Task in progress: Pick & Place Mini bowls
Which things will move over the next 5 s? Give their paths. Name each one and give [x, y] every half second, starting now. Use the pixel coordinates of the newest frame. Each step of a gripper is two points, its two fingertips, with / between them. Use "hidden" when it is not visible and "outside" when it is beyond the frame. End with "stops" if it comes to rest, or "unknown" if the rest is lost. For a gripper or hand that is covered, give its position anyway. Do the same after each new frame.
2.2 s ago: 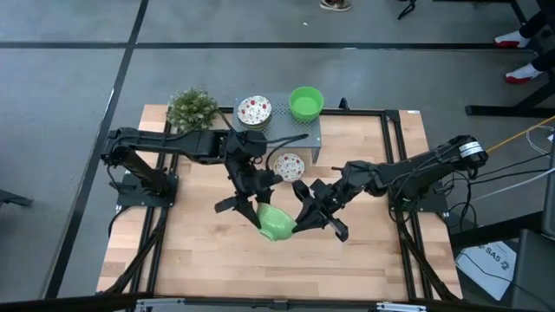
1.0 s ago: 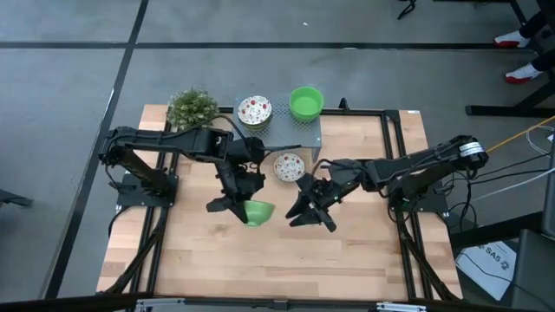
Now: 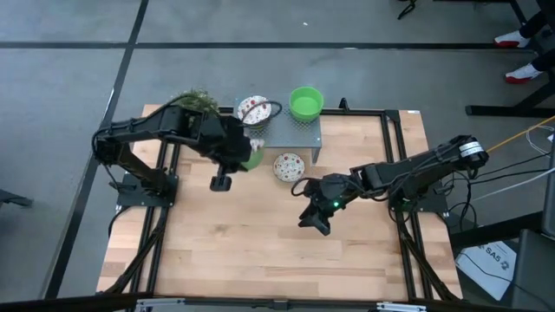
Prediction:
green mini bowl with floral interior: [247, 154] [251, 114] [248, 92] [255, 104] [256, 110] stops
robot's left gripper: [248, 168]/[247, 171] [256, 129]/[256, 131] [253, 105]/[253, 107] [256, 113]/[256, 115] [257, 116]/[257, 119] [258, 116]/[259, 123] [259, 112]/[261, 122] [258, 109]/[261, 119] [259, 125]/[260, 136] [252, 160]/[252, 172] [247, 175]/[247, 187]
robot's right gripper: [299, 225]/[299, 218] [297, 221]/[298, 214] [296, 218]/[298, 212] [298, 217]/[300, 210] [298, 216]/[300, 209] [297, 216]/[300, 209] [297, 216]/[300, 209] [297, 214]/[300, 208] [295, 206]/[298, 199] [291, 198]/[294, 189] [292, 191]/[296, 184]

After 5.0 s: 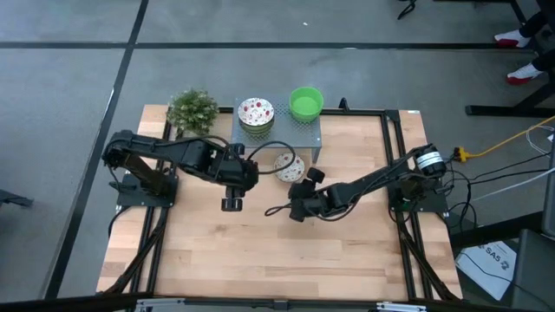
green mini bowl with floral interior: [289, 167] [289, 167] [289, 167] [289, 169] [283, 190] [275, 214] [268, 234] [264, 234] [259, 231] [253, 222] [246, 211]
robot's left gripper: [247, 175]/[247, 187] [247, 177]/[247, 189] [247, 177]/[247, 189] [247, 178]/[247, 189] [247, 179]/[245, 190] [252, 196]/[249, 207] [255, 214]/[250, 224] [258, 230]/[251, 238] [254, 237]/[252, 239] [251, 236]/[250, 237] [243, 224]/[243, 224]
robot's right gripper: [292, 191]/[296, 184] [286, 187]/[288, 179] [286, 183]/[288, 176] [286, 184]/[286, 183] [275, 215]/[275, 215] [276, 235]/[276, 234] [271, 241]/[271, 240] [266, 240]/[266, 239] [265, 239]/[265, 238] [262, 231]/[261, 227] [264, 234]/[263, 229]

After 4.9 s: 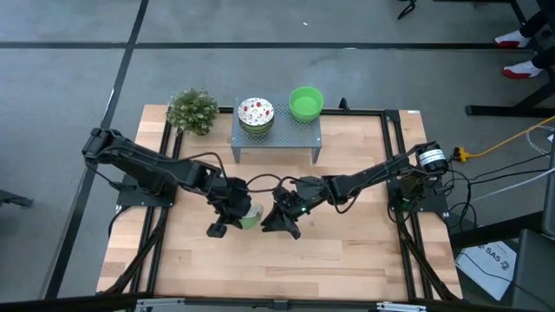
green mini bowl with floral interior: [247, 215] [243, 192] [243, 162] [250, 125] [255, 105] [255, 102] [255, 107] [256, 110] stops
robot's left gripper: [243, 226]/[243, 227] [238, 207]/[237, 207] [243, 182]/[243, 183] [251, 142]/[251, 143] [259, 121]/[259, 122] [259, 117]/[259, 117] [260, 120]/[260, 121] [260, 120]/[260, 123] [257, 113]/[257, 120] stops
robot's right gripper: [263, 232]/[261, 227] [271, 243]/[270, 238] [275, 244]/[275, 239] [271, 234]/[272, 229] [269, 230]/[271, 224] stops

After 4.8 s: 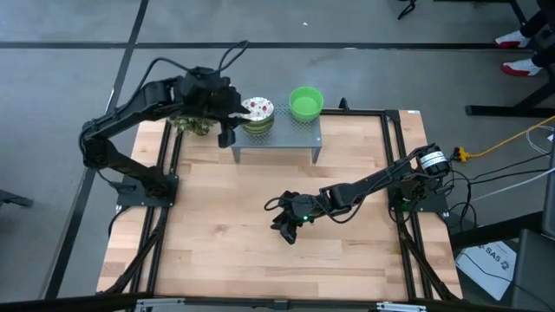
robot's left gripper: [249, 114]/[250, 121] [248, 132]/[246, 139] [223, 160]/[221, 167] [223, 180]/[221, 186] [227, 183]/[224, 189] [223, 184]/[220, 190] [221, 176]/[219, 182] stops
robot's right gripper: [271, 228]/[273, 222] [271, 232]/[271, 226] [287, 232]/[285, 226] [317, 210]/[315, 205] [332, 206]/[330, 199] [342, 200]/[338, 193] [345, 191]/[343, 185] [348, 191]/[345, 185] [345, 180]/[345, 173] stops

